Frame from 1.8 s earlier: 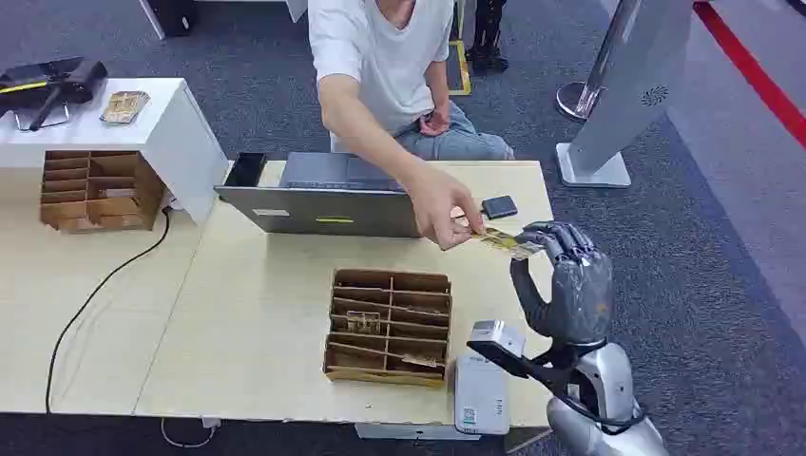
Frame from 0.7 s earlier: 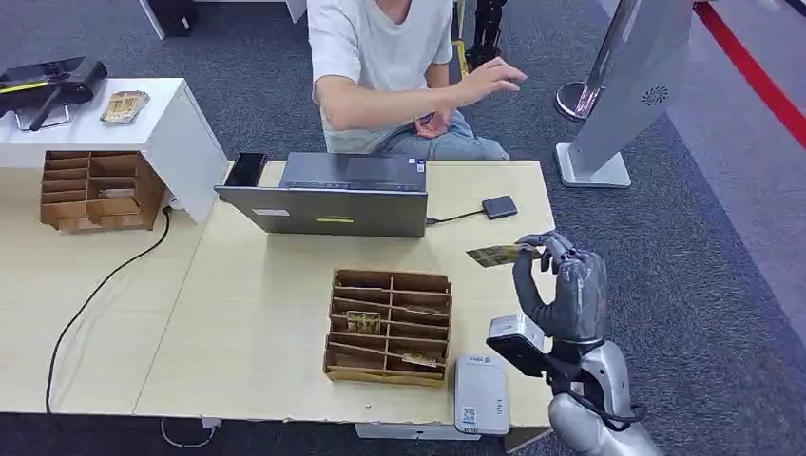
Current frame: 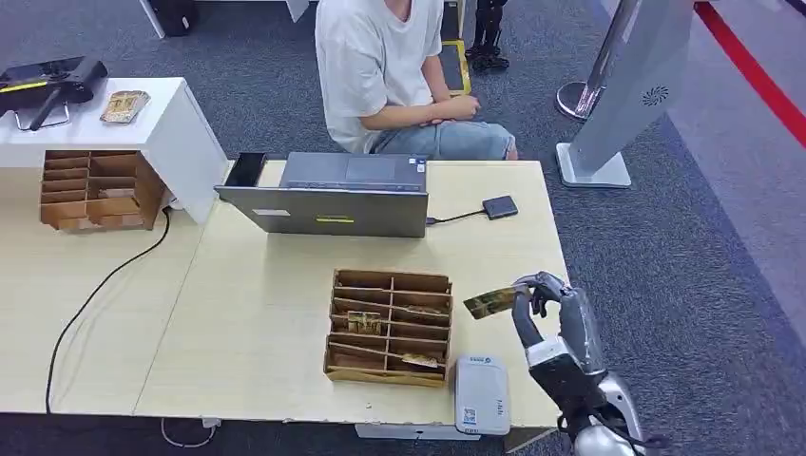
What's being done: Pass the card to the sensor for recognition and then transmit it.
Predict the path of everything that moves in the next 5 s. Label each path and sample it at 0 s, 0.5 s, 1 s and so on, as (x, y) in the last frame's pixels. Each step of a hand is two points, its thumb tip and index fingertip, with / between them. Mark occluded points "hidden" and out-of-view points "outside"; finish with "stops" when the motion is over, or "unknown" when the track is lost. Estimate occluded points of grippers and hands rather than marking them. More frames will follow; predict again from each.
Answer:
gold printed card: (494, 301) (513, 370) (516, 381) (519, 391) (518, 397) (506, 390) (500, 387) (496, 383) stops
grey kiosk stand: (626, 88) (626, 88) (626, 88) (626, 88) (626, 88) (625, 88) (622, 86) (617, 85) (610, 84) stops
five-fingered robot hand: (520, 295)/(515, 285) (539, 358)/(531, 348) (540, 367)/(534, 356) (542, 377)/(536, 365) (539, 382)/(534, 370) (525, 375)/(521, 364) (518, 372)/(515, 361) (514, 369)/(511, 357) stops
human hand on the left: (469, 112)/(479, 111) (476, 108)/(486, 108) (478, 114)/(488, 116) (481, 120)/(490, 125) (483, 123)/(492, 130) (485, 119)/(494, 127) stops
human hand on the right: (435, 121)/(422, 126) (452, 112)/(443, 122) outside outside outside outside outside outside outside outside outside

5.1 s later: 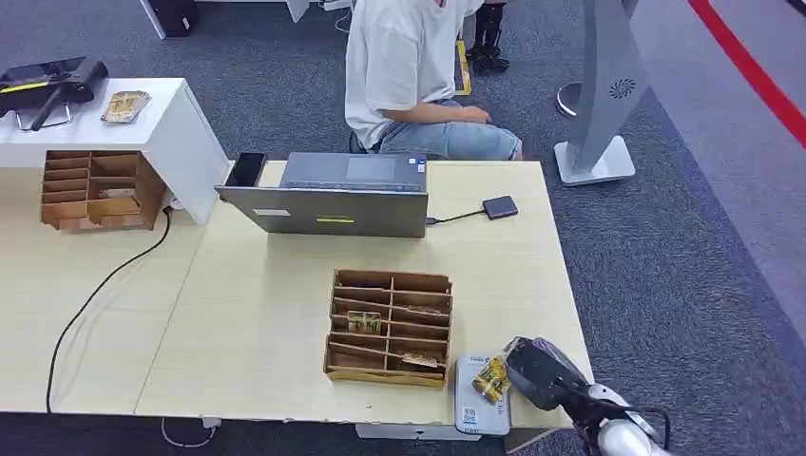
gold printed card: (494, 379) (495, 374) (503, 355) (517, 294) (516, 249) (514, 222) (510, 191) hidden hidden hidden hidden
grey kiosk stand: (607, 82) (618, 86) (624, 87) stops
five-fingered robot hand: (509, 365)/(506, 353) (509, 360)/(508, 349) (519, 343)/(515, 331) (537, 288)/(532, 275) (539, 244)/(535, 232) (536, 219)/(535, 207) (520, 215)/(516, 193) (501, 217)/(530, 161) (486, 239)/(526, 173) (471, 261)/(523, 184) (456, 283)/(519, 195)
human hand on the left: (484, 115)/(491, 122) (482, 115)/(491, 122) (476, 124)/(476, 134) (472, 141)/(470, 153) (484, 193)/(483, 207) (494, 237)/(510, 253) (487, 207)/(499, 231) (492, 212)/(504, 228) (502, 196)/(513, 212) (512, 181)/(521, 196) (521, 165)/(530, 180)
human hand on the right: outside outside outside outside (442, 134)/(455, 141) (437, 139)/(451, 146) (435, 140)/(448, 147) (562, 189)/(578, 213) outside outside outside

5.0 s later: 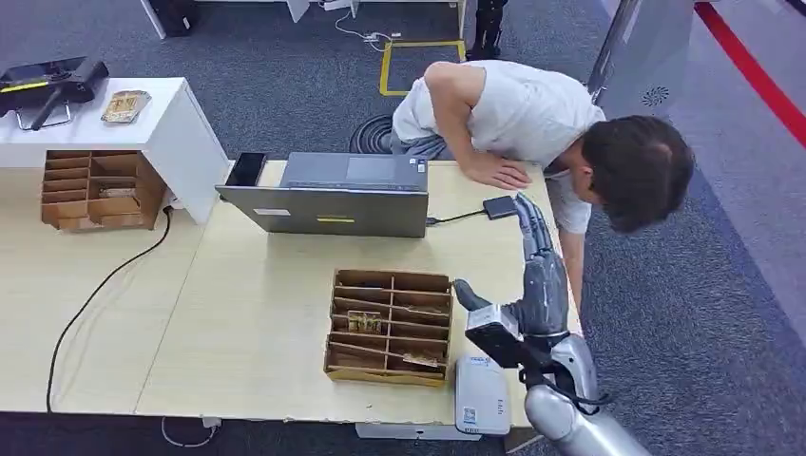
five-fingered robot hand: (456, 283)/(519, 195) (449, 308)/(494, 224) (441, 332)/(470, 253) (439, 341)/(455, 264) (440, 340)/(446, 263) (442, 339)/(438, 262) (434, 338)/(424, 264) (430, 333)/(419, 269) (426, 329)/(415, 281) stops
human hand on the left: (521, 165)/(530, 180) (521, 164)/(530, 180) (520, 164)/(530, 179) (520, 163)/(530, 179) (519, 163)/(530, 180) (518, 163)/(530, 180) (430, 122)/(436, 136) (305, 140)/(285, 159) (307, 146)/(285, 170) stops
human hand on the right: outside outside outside outside outside (562, 152)/(570, 159) (541, 190)/(552, 193) (545, 211)/(558, 211) stops

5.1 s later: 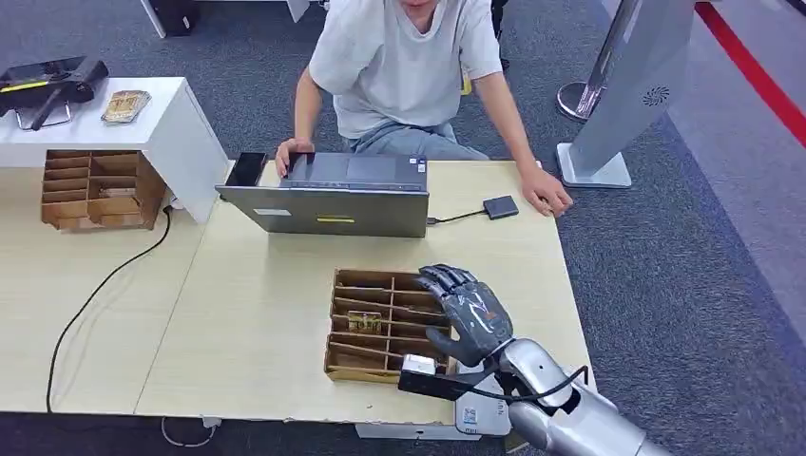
small gold card packet: (423, 311) (424, 311) (426, 310) (424, 307) (421, 296) (432, 285) (446, 246) (462, 198) (474, 171) (450, 156) (426, 140)
five-fingered robot hand: (428, 331)/(413, 281) (429, 323)/(419, 292) (429, 315)/(424, 304) (427, 312)/(421, 300) (427, 293)/(419, 282) (442, 275)/(432, 267) (460, 237)/(448, 231) (480, 198)/(467, 190) (492, 174)/(481, 166) (484, 183)/(492, 141) (476, 193)/(502, 115)
human hand on the left: (310, 147)/(286, 171) (310, 147)/(286, 171) (310, 147)/(286, 171) (309, 146)/(285, 172) (312, 125)/(285, 152) (369, 99)/(360, 127) (472, 164)/(419, 233) (477, 175)/(474, 225) (485, 147)/(482, 199) (457, 136)/(454, 172) (429, 124)/(426, 146)
human hand on the right: (545, 212)/(558, 212) (545, 212)/(558, 212) (545, 212)/(558, 212) (545, 212)/(558, 212) (545, 212)/(558, 212) (545, 212)/(558, 212) (545, 212)/(558, 212) (545, 212)/(558, 212) (535, 193)/(549, 198) (485, 165)/(496, 174) (435, 137)/(442, 149)

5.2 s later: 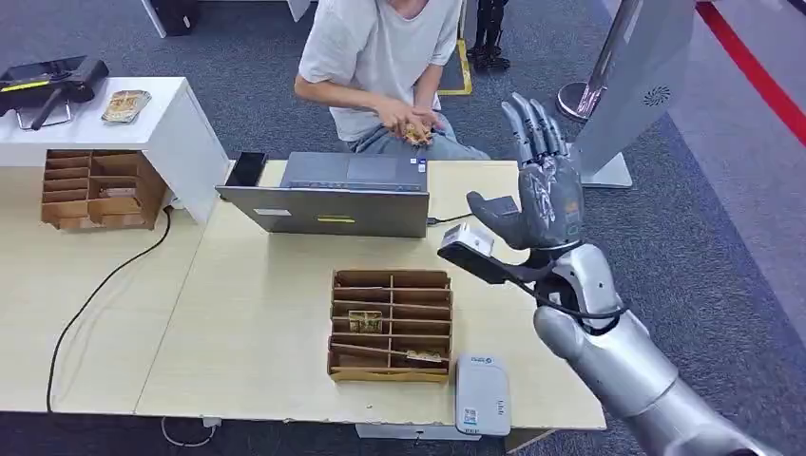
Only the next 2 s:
five-fingered robot hand: (472, 196)/(506, 105) (470, 282)/(539, 189) (478, 372)/(532, 264) (480, 429)/(469, 311) (461, 431)/(433, 325)
human hand on the left: (418, 120)/(414, 135) (398, 139)/(383, 154) (390, 142)/(379, 156) (409, 130)/(413, 142) (426, 134)/(429, 146)
human hand on the right: (414, 126)/(421, 140) (404, 128)/(411, 141) (400, 130)/(405, 144) (409, 131)/(413, 146) (417, 131)/(426, 145)

